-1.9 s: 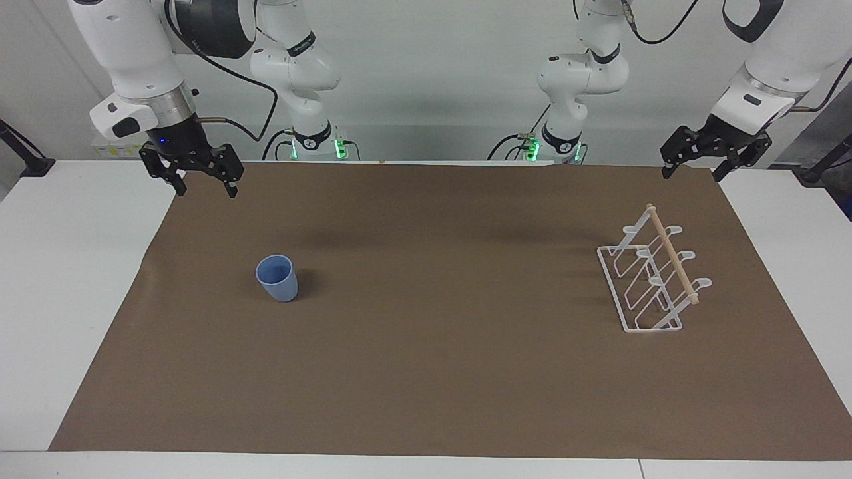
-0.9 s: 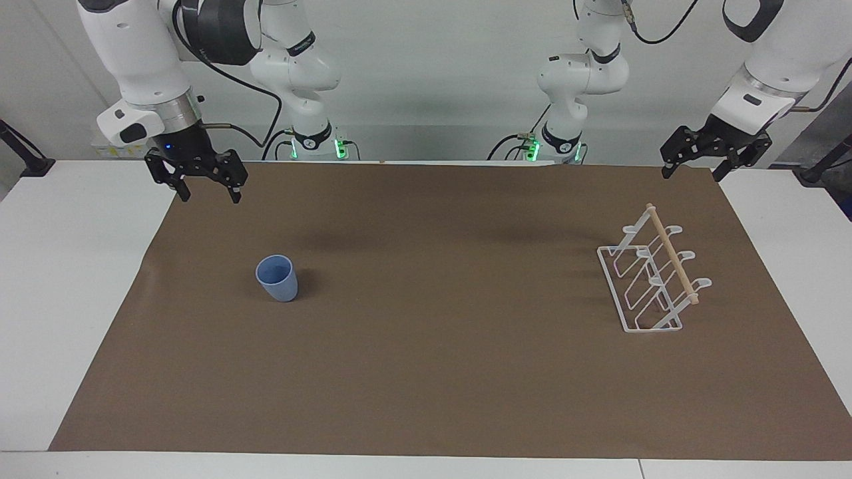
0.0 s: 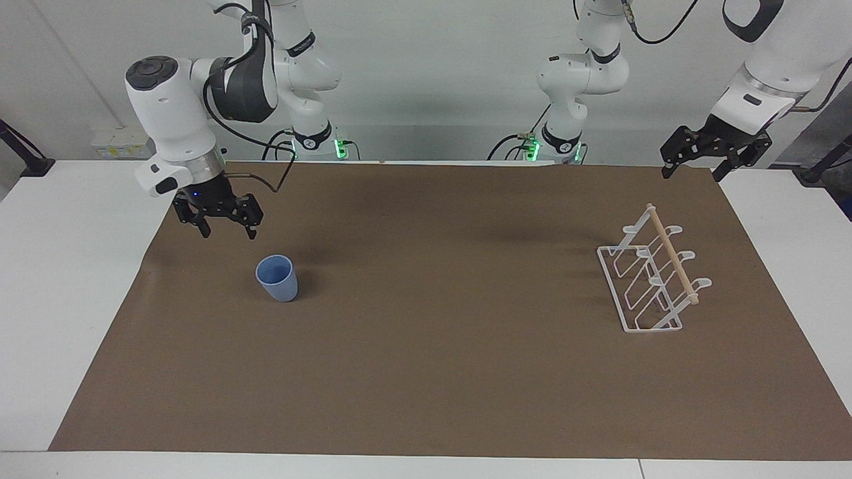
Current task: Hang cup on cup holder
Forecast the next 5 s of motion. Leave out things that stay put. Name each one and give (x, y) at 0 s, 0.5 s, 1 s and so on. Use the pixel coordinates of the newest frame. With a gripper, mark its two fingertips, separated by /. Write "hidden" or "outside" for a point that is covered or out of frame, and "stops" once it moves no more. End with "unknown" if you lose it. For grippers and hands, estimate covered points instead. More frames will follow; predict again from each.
blue plastic cup: (277, 278) (277, 278) (277, 278) (277, 278) (277, 278) (276, 279) (269, 273) (258, 250) (252, 224) (264, 212) (350, 197)
robot's right gripper: (210, 236)/(252, 238) (220, 264)/(261, 265) (238, 273)/(277, 274) (242, 276)/(280, 277) (249, 279)/(273, 279) (260, 280)/(262, 280) (251, 274)/(253, 274) (237, 256)/(239, 256) (231, 224)/(234, 224) (244, 215)/(247, 215) (325, 210)/(328, 209)

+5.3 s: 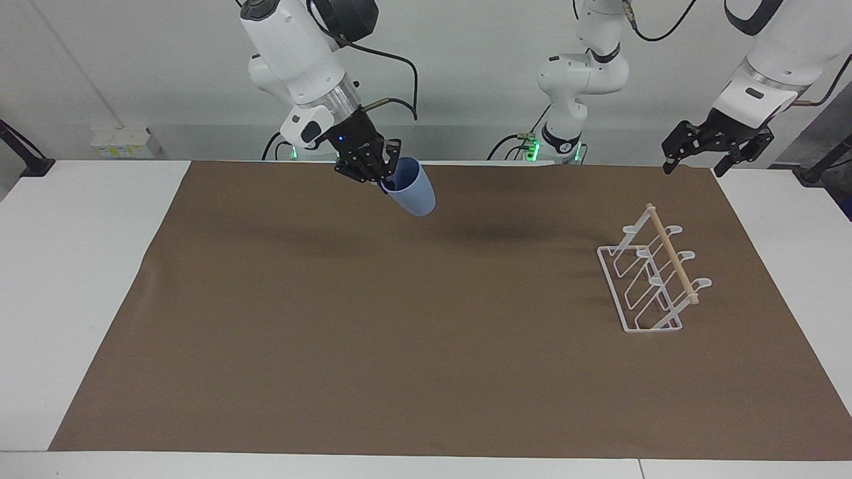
blue plastic cup: (409, 186) (448, 175) (499, 169) (526, 173) (530, 172) (532, 171) (533, 169) (534, 169) (547, 175) (596, 192) (653, 205)
robot's left gripper: (669, 172)/(717, 175) (658, 175)/(707, 188) (613, 173)/(653, 202) (577, 163)/(601, 198) (550, 160)/(566, 194) (534, 164)/(550, 196) (530, 168)/(544, 194) (529, 168)/(543, 194) (543, 175)/(556, 200) (593, 191)/(606, 212) (655, 199)/(671, 220)
robot's right gripper: (388, 192)/(390, 191) (431, 179)/(433, 178) (482, 170)/(484, 169) (510, 175)/(512, 175) (514, 172)/(516, 172) (516, 172)/(518, 172) (516, 172)/(518, 172) (515, 173)/(519, 172) (502, 174)/(521, 173) (488, 182)/(508, 178) (426, 211)/(452, 199)

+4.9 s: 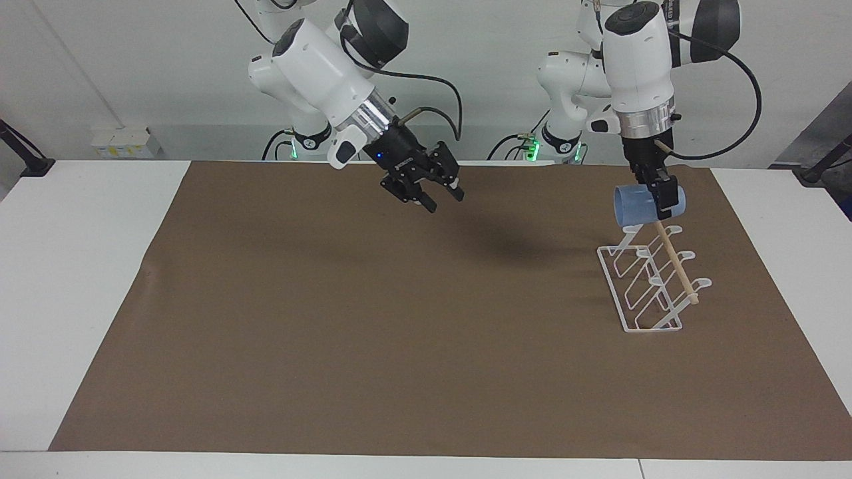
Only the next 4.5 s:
blue plastic cup: (648, 204) (688, 220) (691, 247) (694, 270) (647, 293) stops
robot's left gripper: (649, 198)/(665, 219) (689, 210)/(708, 232) (694, 236)/(711, 258) (700, 260)/(712, 283) (696, 256)/(711, 284) (688, 249)/(712, 275) (647, 219)/(690, 234) (631, 202)/(678, 209) (644, 187)/(691, 189) (663, 184)/(708, 183)
robot's right gripper: (435, 210)/(460, 198) (344, 193)/(375, 185) (265, 188)/(299, 184) (241, 188)/(275, 187) (215, 186)/(263, 184) stops

